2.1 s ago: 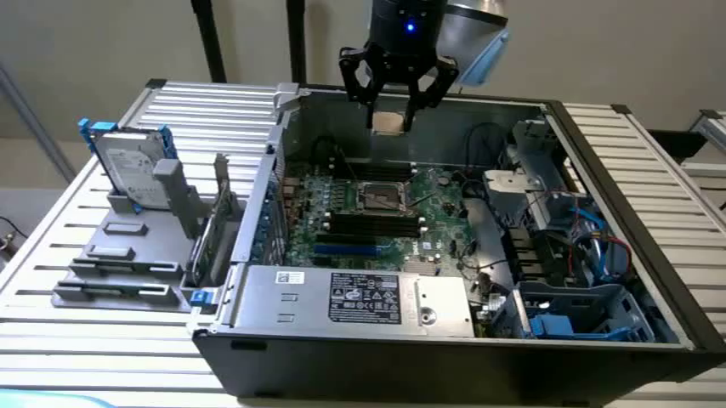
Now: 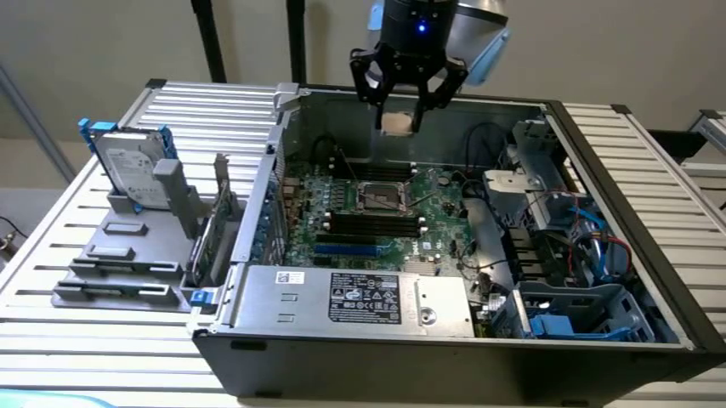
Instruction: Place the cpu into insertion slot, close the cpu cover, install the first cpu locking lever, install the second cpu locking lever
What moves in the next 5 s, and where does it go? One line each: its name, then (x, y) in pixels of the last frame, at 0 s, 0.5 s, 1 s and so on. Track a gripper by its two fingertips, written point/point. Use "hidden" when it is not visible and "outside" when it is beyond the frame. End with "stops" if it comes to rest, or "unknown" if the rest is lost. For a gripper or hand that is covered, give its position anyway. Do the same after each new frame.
silver CPU chip: (397, 124) (397, 128) (398, 132) (398, 136) (398, 141) (397, 145) (397, 148) (396, 152) (395, 154) stops
gripper: (411, 130)/(379, 127) (414, 132)/(383, 129) (413, 136)/(382, 133) (413, 142)/(382, 137) (412, 148)/(382, 141) (412, 153)/(383, 145) (411, 157)/(383, 148) (411, 161)/(384, 150) (410, 164)/(385, 152) stops

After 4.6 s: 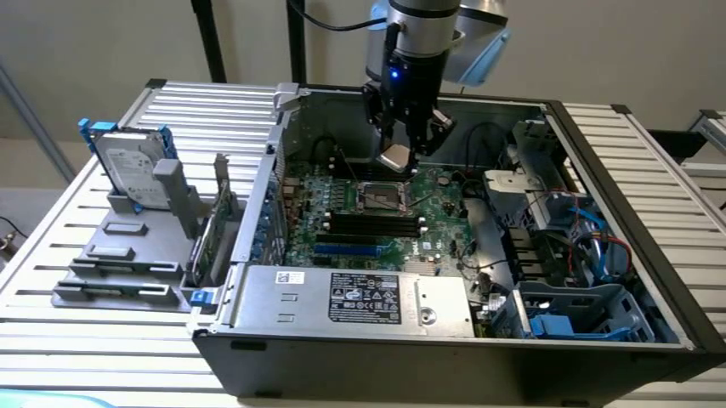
gripper: (409, 168)/(386, 154) (409, 169)/(387, 155) (408, 171)/(389, 155) (408, 172)/(390, 156) (407, 174)/(391, 156) (406, 176)/(393, 157) (405, 177)/(394, 158) (404, 179)/(395, 160) (402, 180)/(397, 161) stops

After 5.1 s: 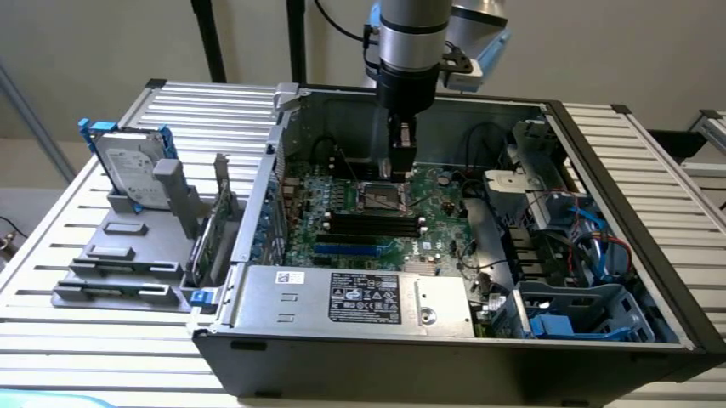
silver CPU chip: (395, 168) (389, 169) (385, 171) (384, 174) (383, 177) (382, 180) (382, 184) (382, 187) stops
gripper: (396, 182)/(394, 163) (390, 182)/(389, 163) (387, 185)/(386, 165) (386, 189)/(385, 169) (385, 191)/(384, 172) (384, 194)/(383, 175) (383, 198)/(382, 179) (383, 202)/(382, 183) stops

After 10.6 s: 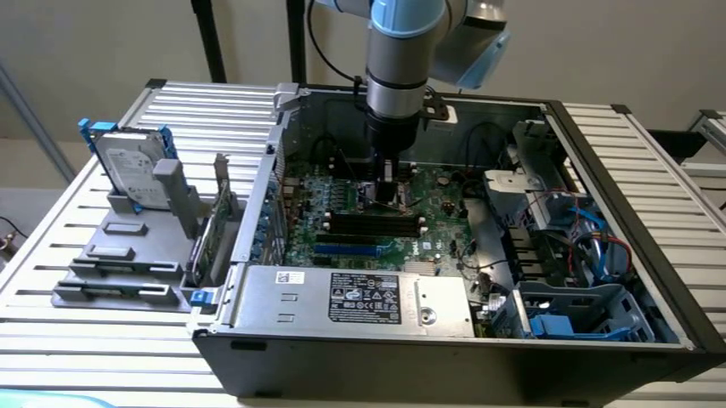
gripper: (380, 209)/(380, 191) (380, 209)/(380, 191) (380, 209)/(380, 191) (380, 210)/(380, 191) (380, 210)/(380, 191) (380, 210)/(380, 191) (380, 211)/(380, 189) (380, 210)/(380, 189) (381, 205)/(380, 183) (380, 199)/(380, 182) (372, 195)/(372, 186)

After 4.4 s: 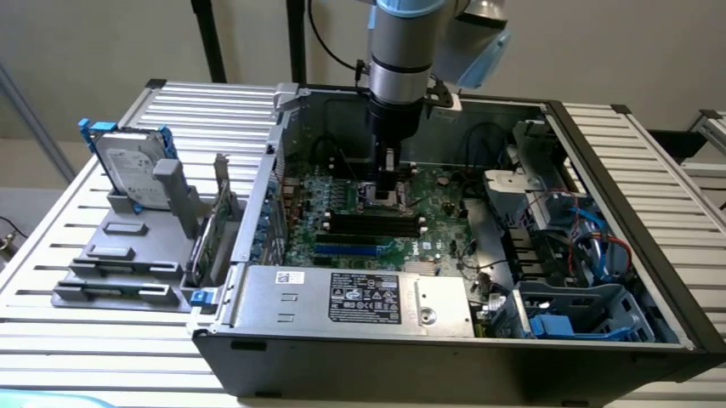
gripper: (381, 200)/(380, 181) (374, 195)/(374, 186) (361, 190)/(361, 189) (358, 188)/(358, 188) (358, 188)/(358, 188) (358, 188)/(358, 188) (359, 189)/(359, 188) (370, 189)/(370, 189) (384, 187)/(384, 187) (399, 183)/(399, 182) (414, 176)/(414, 176)

